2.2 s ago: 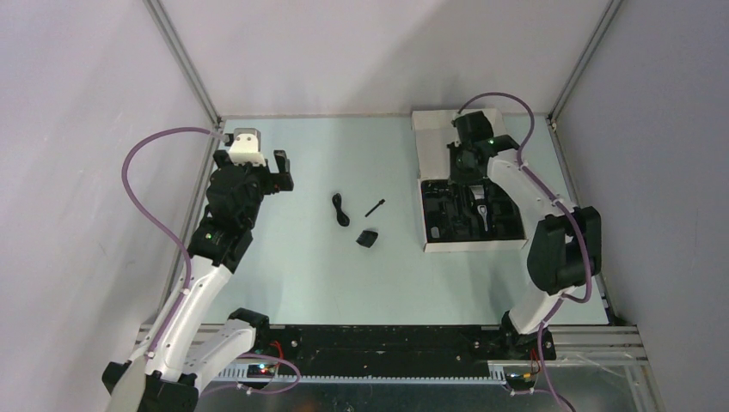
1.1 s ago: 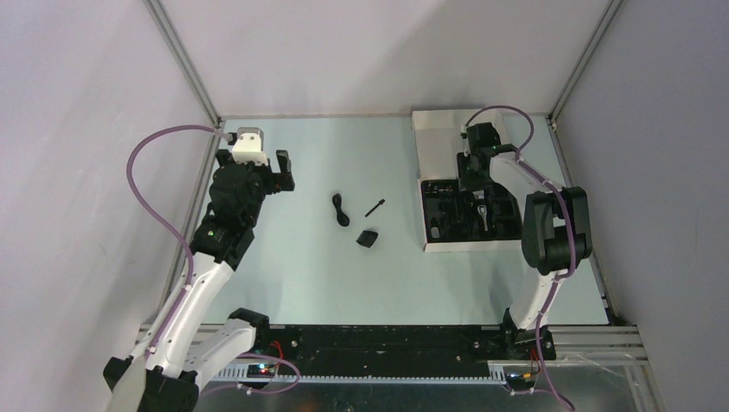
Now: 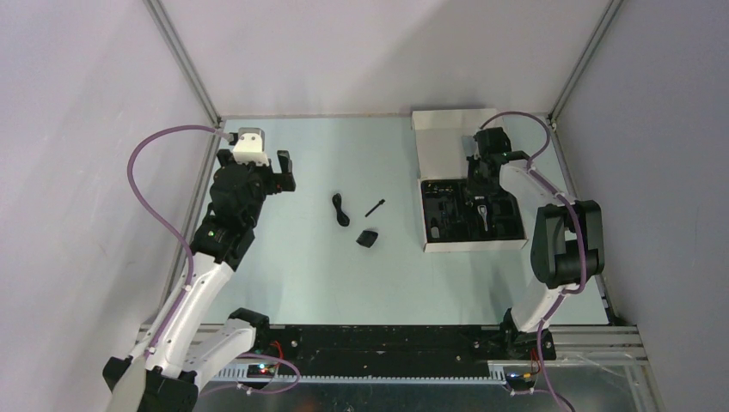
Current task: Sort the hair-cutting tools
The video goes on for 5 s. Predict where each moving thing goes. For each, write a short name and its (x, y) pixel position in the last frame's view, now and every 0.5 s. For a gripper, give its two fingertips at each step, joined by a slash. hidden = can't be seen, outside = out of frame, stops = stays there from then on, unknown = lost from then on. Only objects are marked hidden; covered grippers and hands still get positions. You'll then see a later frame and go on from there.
coiled black cable: (341, 209) (341, 209) (341, 209) (341, 209) (341, 209) (341, 209) (341, 209) (341, 209) (343, 206) (362, 195) (385, 194)
robot's left gripper: (252, 160)/(289, 161) (252, 160)/(289, 161) (252, 160)/(289, 161) (254, 160)/(291, 161) (263, 172)/(297, 169) (295, 197)/(323, 192) (323, 215)/(345, 208) (339, 220)/(349, 217) (341, 218)/(342, 217) (361, 202)/(362, 202) (382, 207)/(383, 207)
robot's right gripper: (471, 194)/(472, 194) (468, 195)/(468, 195) (467, 197)/(467, 197) (461, 180)/(481, 182) (424, 199)/(456, 196) (424, 221)/(455, 217) (429, 231)/(459, 227) (429, 230)/(460, 227) (422, 228)/(451, 226) (404, 207)/(428, 209) (387, 185)/(407, 188)

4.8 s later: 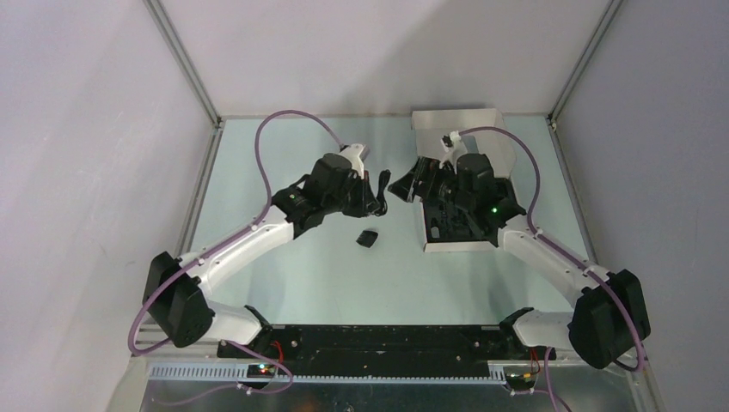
coiled black cable: (383, 192) (391, 198) (401, 197) (438, 191) (449, 192) (450, 197) hidden hidden hidden hidden hidden
robot's left gripper: (377, 205)/(378, 205) (388, 211)/(389, 211) (359, 196)/(388, 203) (257, 170)/(291, 159) (240, 178)/(274, 166) (241, 178)/(275, 166) (243, 177)/(277, 166) (247, 177)/(281, 166) (248, 178)/(280, 167) (252, 181)/(283, 170) (269, 185)/(298, 175)
robot's right gripper: (390, 187)/(411, 189) (391, 186)/(399, 187) (402, 187)/(402, 187) (443, 179)/(443, 179) (451, 185)/(451, 185) (444, 185)/(451, 192) (445, 179)/(459, 186) (401, 205)/(423, 205) (376, 226)/(395, 227) (369, 232)/(378, 234) (372, 234)/(372, 234)

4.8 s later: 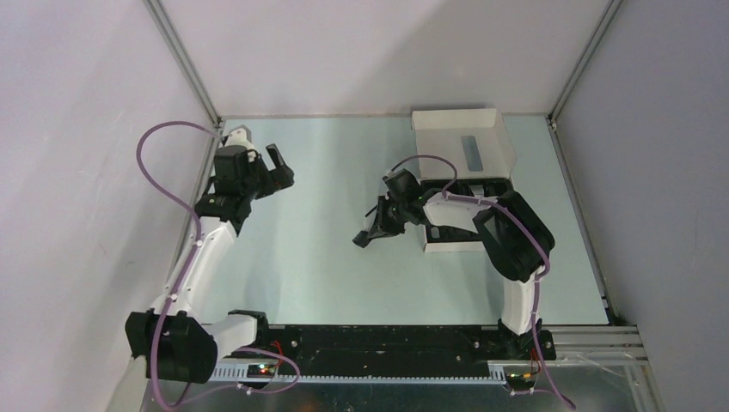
black clipper comb guard: (362, 239) (363, 221) (377, 206) (381, 213) (388, 216) (387, 214) (387, 213) (387, 215) hidden hidden hidden
robot's left gripper: (261, 183)/(291, 172) (300, 192)/(328, 187) (342, 200)/(363, 205) (365, 203)/(377, 214) (361, 198)/(372, 209) (369, 206)/(376, 223) (378, 216)/(383, 225) (382, 215)/(384, 221) (378, 209)/(378, 209) (361, 201)/(361, 201) (360, 228)/(360, 228)
robot's right gripper: (371, 236)/(372, 236) (373, 216)/(373, 216) (386, 198)/(386, 198) (392, 205)/(392, 205) (398, 207)/(398, 207) (400, 206)/(400, 206) (398, 206)/(398, 206) (397, 207)/(397, 207) (396, 207)/(403, 196) (414, 187)/(434, 181) (432, 194)/(453, 197)

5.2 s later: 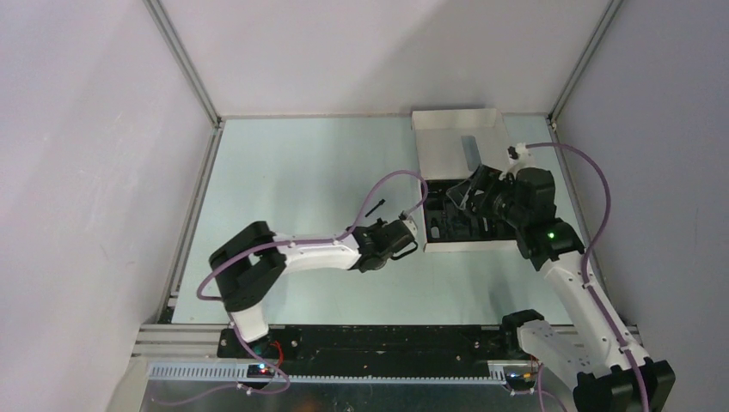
black clipper comb guard: hidden hidden hidden (367, 252) (367, 252) (367, 252) (367, 252) (367, 252) (366, 253) (366, 252) (376, 239)
robot's left gripper: (359, 236)/(359, 236) (363, 245)/(364, 247) (365, 242)/(379, 264) (351, 209)/(380, 226) (270, 193)/(304, 189) (239, 199)/(274, 191) stops
robot's right gripper: (449, 191)/(471, 197) (465, 186)/(487, 194) (467, 186)/(490, 194) (459, 189)/(483, 193) (399, 212)/(428, 206) (360, 239)/(388, 226) (360, 249)/(376, 242) (360, 253)/(373, 246) (361, 253)/(372, 247) (361, 252)/(371, 245) (369, 243)/(380, 237)

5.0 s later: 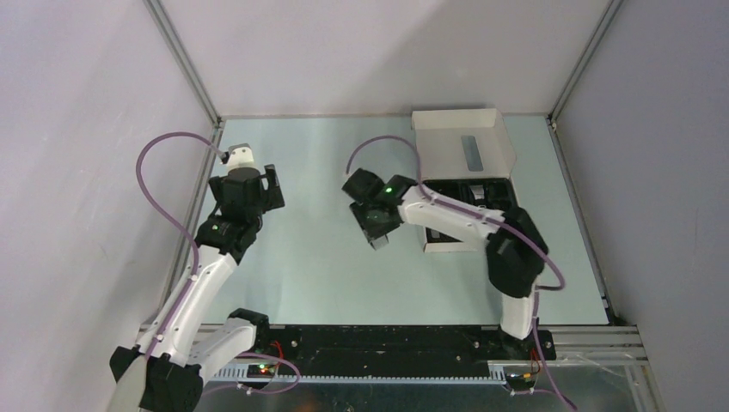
thin black cleaning brush: hidden hidden (375, 207) (375, 207) (375, 207) (375, 207) (375, 207) (375, 207) (374, 207) (376, 211) (384, 222)
robot's right gripper: (373, 237)/(384, 231) (438, 223)/(451, 221) (460, 226)/(472, 224) (457, 224)/(469, 222) (456, 227)/(470, 226) (455, 224)/(478, 224) (428, 212)/(453, 209) (383, 200)/(398, 195) (374, 205)/(387, 201) (373, 207)/(383, 204) (387, 225)/(390, 224)

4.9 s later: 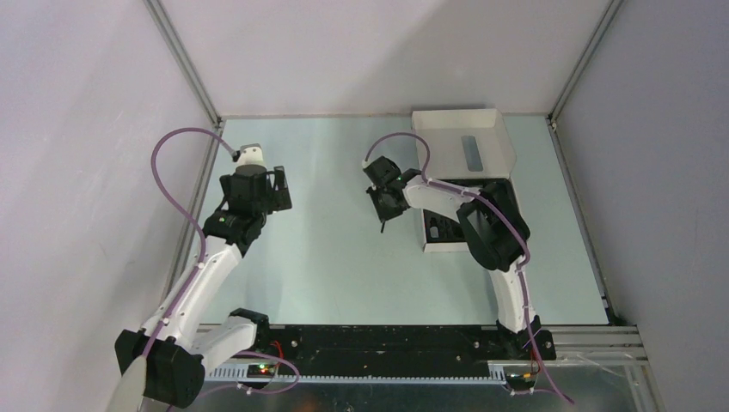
thin black cleaning brush: (384, 222) hidden hidden (394, 232) (393, 232) (405, 259) (410, 273) (410, 269) (421, 241) (440, 223) (448, 223)
robot's right gripper: (384, 221)/(387, 220) (401, 251)/(403, 250) (404, 262)/(414, 257) (391, 237)/(403, 232) (390, 233)/(397, 230) (404, 254)/(404, 254) (412, 275)/(412, 275) (410, 268)/(410, 268) (415, 241)/(415, 241) (442, 220)/(442, 220) (444, 228)/(444, 228)

